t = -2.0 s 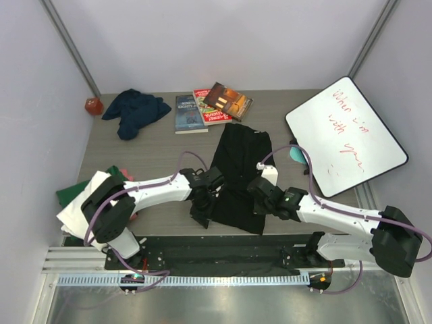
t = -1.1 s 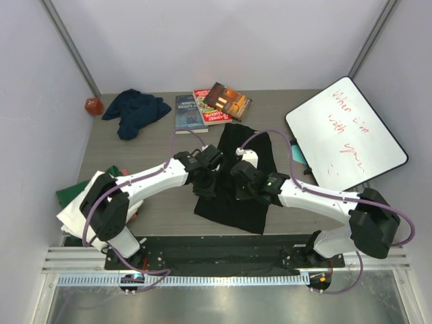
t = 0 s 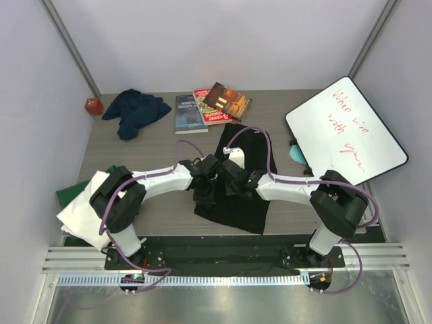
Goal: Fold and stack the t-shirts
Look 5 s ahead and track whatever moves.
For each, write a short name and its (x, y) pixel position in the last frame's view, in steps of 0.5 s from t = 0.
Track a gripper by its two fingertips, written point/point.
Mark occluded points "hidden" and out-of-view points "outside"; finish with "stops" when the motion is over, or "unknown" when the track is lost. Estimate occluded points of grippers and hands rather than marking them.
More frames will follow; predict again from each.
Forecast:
robot's right gripper: (231, 185)/(231, 185) (232, 176)/(232, 176) (241, 172)/(241, 172) (234, 176)/(234, 176) (226, 187)/(226, 187) (222, 190)/(222, 190) (223, 193)/(223, 193) (222, 183)/(222, 183) (233, 171)/(233, 171) (235, 160)/(235, 160) (238, 145)/(247, 145)

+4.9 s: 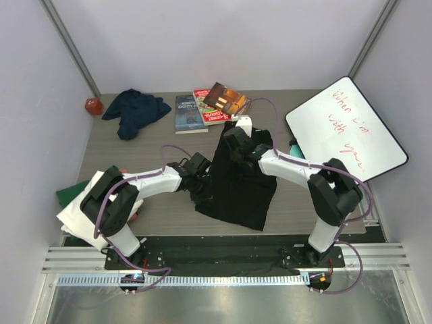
black t-shirt: (240, 178) (237, 178) (237, 178) (237, 178) (237, 178) (237, 178) (238, 178) (237, 177) (238, 173) (239, 163) (239, 156)
robot's left gripper: (210, 204)/(213, 204) (201, 199)/(208, 199) (194, 199)/(204, 198) (187, 198)/(200, 196) (191, 200)/(203, 197) (192, 201)/(203, 197) (201, 201)/(202, 201) (199, 206)/(199, 206) (205, 188)/(205, 188) (212, 168)/(212, 168) (218, 148)/(218, 148)
robot's right gripper: (236, 150)/(240, 150) (259, 158)/(268, 159) (256, 189)/(266, 191) (257, 211)/(267, 213) (251, 220)/(262, 223) (242, 218)/(252, 222) (244, 221)/(245, 221) (247, 211)/(247, 211) (251, 210)/(251, 210) (254, 185)/(254, 185) (265, 165)/(265, 165)

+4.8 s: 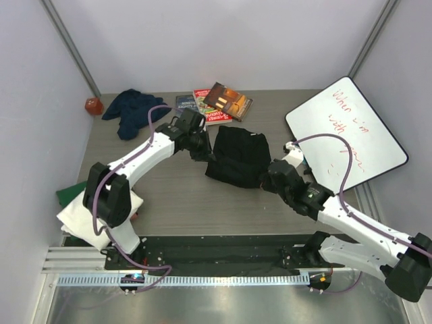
black t-shirt: (239, 157) (240, 155) (241, 154) (241, 153) (242, 153) (242, 153) (242, 153) (242, 153) (241, 153) (239, 157) (236, 168)
robot's left gripper: (215, 159)/(215, 159) (216, 145)/(216, 145) (223, 137)/(223, 137) (223, 132)/(223, 132) (218, 138)/(221, 137) (211, 133)/(217, 130) (208, 133)/(214, 130) (236, 155)/(236, 155) (235, 158)/(235, 158) (232, 165)/(232, 165) (230, 182)/(230, 182)
robot's right gripper: (261, 176)/(261, 176) (260, 161)/(260, 161) (259, 151)/(259, 151) (262, 148)/(262, 148) (263, 145)/(267, 147) (267, 134)/(275, 140) (269, 113)/(276, 117) (250, 131)/(250, 131) (257, 136)/(257, 136) (263, 134)/(263, 134) (266, 145)/(266, 145)

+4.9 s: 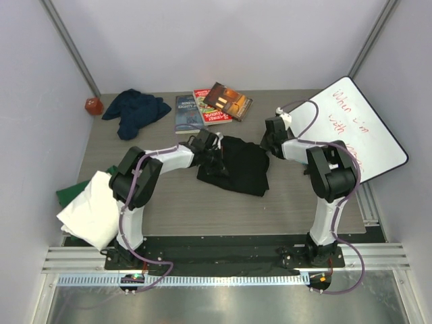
black t-shirt: (236, 167) (236, 174) (236, 181) (236, 187) (237, 186) (237, 184) stops
robot's left gripper: (229, 176)/(229, 176) (227, 192)/(232, 192) (212, 170)/(218, 169) (213, 175)/(215, 174) (218, 168)/(219, 168) (209, 152)/(214, 151) (211, 185)/(211, 185) (214, 192)/(214, 192) (207, 193)/(210, 192) (189, 180)/(199, 177) (201, 185)/(212, 181)
robot's right gripper: (265, 143)/(265, 143) (270, 122)/(270, 122) (243, 171)/(243, 171) (241, 196)/(241, 196) (241, 197)/(241, 197) (241, 172)/(241, 172) (264, 169)/(264, 169) (263, 167)/(263, 167) (269, 168)/(270, 168) (273, 156)/(282, 158) (270, 182)/(275, 183)

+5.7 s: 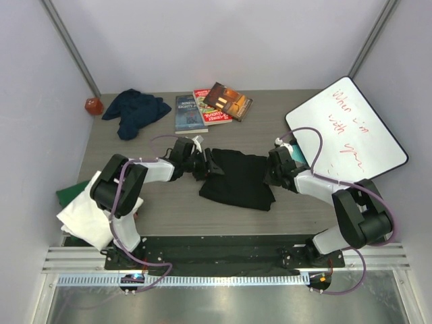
black t-shirt: (238, 180) (238, 180) (240, 180) (242, 180) (222, 185) (215, 186) (210, 187) (216, 187) (215, 187) (209, 185) (180, 182)
robot's left gripper: (214, 177)/(223, 174) (217, 177)/(223, 174) (223, 177)/(232, 174) (228, 178)/(229, 178) (204, 182)/(205, 182) (186, 180)/(187, 180) (188, 189)/(196, 186) (195, 186)/(202, 183) (198, 186)/(199, 185) (192, 181)/(193, 181) (165, 173)/(165, 173)
robot's right gripper: (264, 179)/(268, 180) (263, 178)/(267, 179) (263, 178)/(266, 179) (263, 178)/(266, 179) (263, 179)/(266, 180) (264, 176)/(267, 176) (258, 180)/(263, 181) (246, 180)/(250, 181) (240, 182)/(243, 182) (253, 173)/(257, 174) (256, 175)/(260, 176)

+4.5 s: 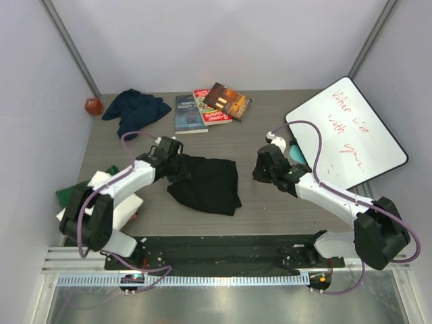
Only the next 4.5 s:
black t-shirt: (206, 184) (177, 182) (150, 186) (133, 185) (118, 186) (115, 194) (116, 198) stops
robot's left gripper: (188, 178)/(189, 178) (161, 174)/(162, 174) (137, 176)/(138, 175) (119, 170)/(120, 169) (95, 184)/(96, 184) (83, 198)/(84, 197) (74, 208)/(86, 194) (90, 198)/(101, 186) (146, 160)/(160, 154) (198, 166)/(212, 166)

